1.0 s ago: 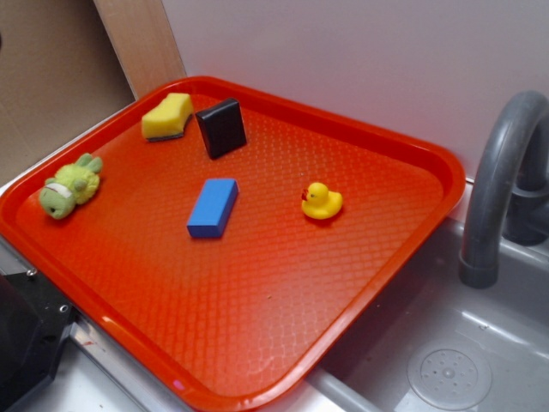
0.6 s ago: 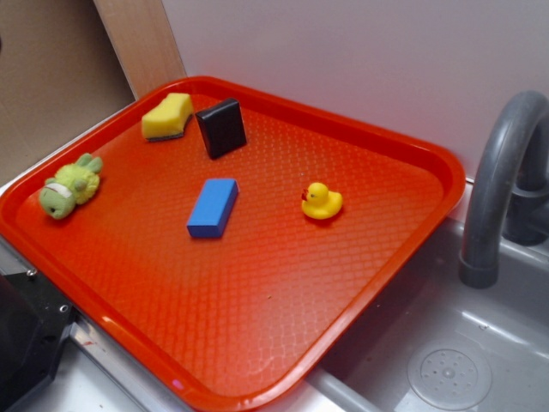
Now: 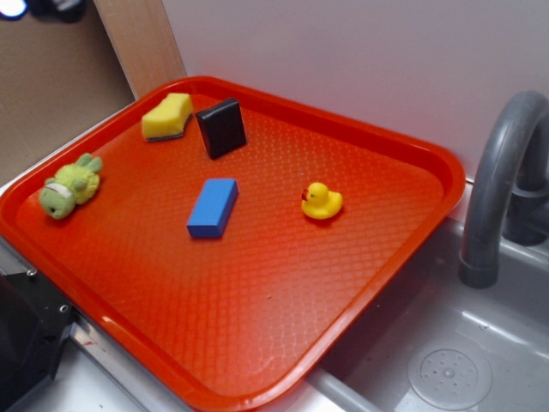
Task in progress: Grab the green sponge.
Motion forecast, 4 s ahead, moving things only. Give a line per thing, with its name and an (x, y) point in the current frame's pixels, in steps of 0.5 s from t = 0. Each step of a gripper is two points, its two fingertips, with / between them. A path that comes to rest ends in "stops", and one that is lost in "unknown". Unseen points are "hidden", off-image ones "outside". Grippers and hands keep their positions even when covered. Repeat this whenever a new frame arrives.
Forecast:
yellow and green sponge: (167, 118) (167, 118) (167, 118) (167, 118) (167, 118) (167, 118) (167, 122) (139, 84) (93, 17)
black leather wallet: (221, 128) (221, 128) (221, 128) (221, 128) (221, 128) (221, 128) (223, 129) (232, 137) (245, 150)
black robot gripper: (4, 15)/(58, 16) (69, 15)/(128, 10) (109, 50)/(168, 46) (117, 68)/(175, 65) (125, 86)/(182, 84) (136, 104)/(191, 105) (146, 119)/(193, 125) (123, 81)/(163, 91) (78, 11)/(117, 25)

